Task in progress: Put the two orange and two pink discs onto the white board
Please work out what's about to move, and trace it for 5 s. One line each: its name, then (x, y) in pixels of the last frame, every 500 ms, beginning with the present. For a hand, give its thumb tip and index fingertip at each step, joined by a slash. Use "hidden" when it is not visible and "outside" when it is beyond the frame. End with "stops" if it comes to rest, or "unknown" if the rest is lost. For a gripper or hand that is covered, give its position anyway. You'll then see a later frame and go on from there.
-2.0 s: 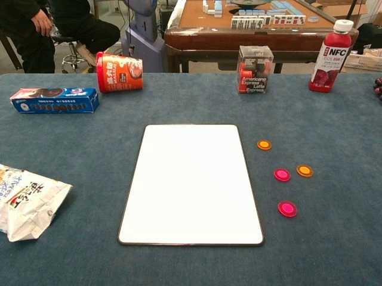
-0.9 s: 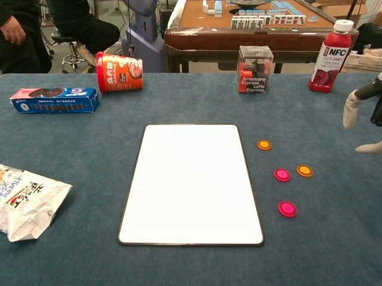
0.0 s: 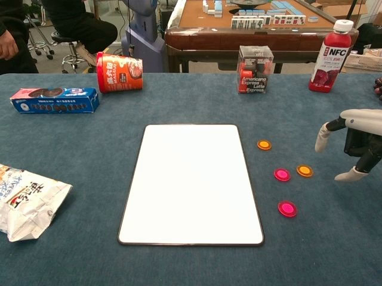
orange disc: (305, 171) (305, 171) (305, 171) (305, 171) (305, 171) (305, 171) (300, 158) (273, 142) (239, 156) (229, 183) (229, 200)
robot hand: (336, 178)/(318, 151) (324, 178)/(310, 155) (317, 176)/(308, 158) (312, 177)/(306, 161) (310, 178)/(304, 163) (307, 178)/(303, 164) (302, 165)/(298, 151) (276, 150)/(270, 134) (243, 165)/(236, 147) (234, 183)/(224, 160) (242, 178)/(225, 147)

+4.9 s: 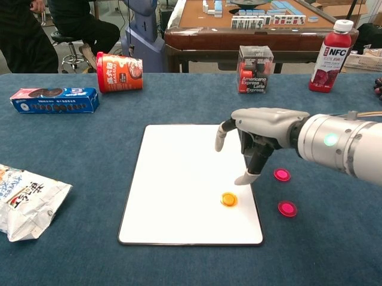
orange disc: hidden (264, 145) (264, 145) (264, 145) (264, 145) (264, 145) (264, 147) (263, 142) (249, 129) (215, 141) (195, 167)
robot hand: (235, 183)/(218, 150) (267, 157)/(254, 133) (260, 150)/(251, 132) (264, 151)/(258, 137) (266, 151)/(261, 138) (267, 153)/(263, 141) (267, 153)/(264, 142) (266, 147)/(264, 137) (252, 136)/(248, 123) (220, 149)/(214, 134) (201, 175)/(193, 159)

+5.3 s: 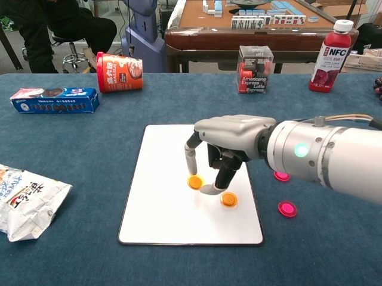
orange disc: (195, 182) (193, 194) (196, 206) stops
pink disc: (287, 209) (287, 209) (287, 209) (287, 209) (287, 209) (287, 209) (287, 209) (287, 209) (287, 209) (289, 210) (287, 194)
robot hand: (201, 190)/(193, 174) (200, 203)/(191, 185) (209, 201)/(193, 173) (271, 197)/(252, 170) (303, 217)/(281, 189) (300, 219)/(281, 193) (296, 221)/(279, 197) (294, 220)/(279, 200) (293, 220)/(280, 202) (293, 221)/(282, 203) (290, 203)/(280, 188)

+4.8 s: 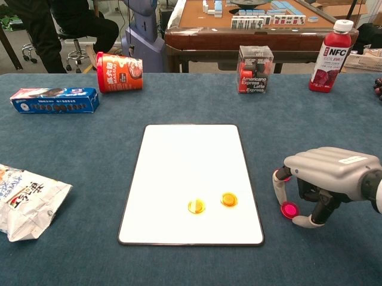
pink disc: (290, 210) (282, 169) (245, 140) (218, 133) (213, 149) (213, 154) stops
robot hand: (293, 220)/(284, 204) (285, 179)/(276, 163) (245, 147)/(240, 135) (219, 140)/(215, 127) (215, 148)/(207, 128) (249, 156)/(237, 133) (288, 172)/(273, 149) (294, 181)/(281, 161) (289, 183)/(278, 164) (287, 185)/(278, 167) (286, 185)/(279, 169)

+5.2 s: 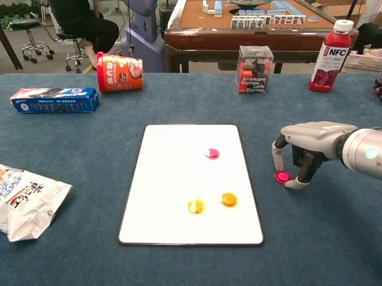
pink disc: (283, 177) (283, 170) (252, 128) (207, 126) (186, 139) (183, 151) (187, 157) (190, 161) stops
robot hand: (285, 185)/(279, 170) (285, 178)/(280, 163) (254, 136)/(249, 122) (208, 133)/(204, 120) (188, 146)/(185, 133) (184, 156)/(182, 144) (188, 161)/(184, 145) (193, 154)/(184, 130) (234, 125)/(222, 98) (287, 97)/(276, 73) outside

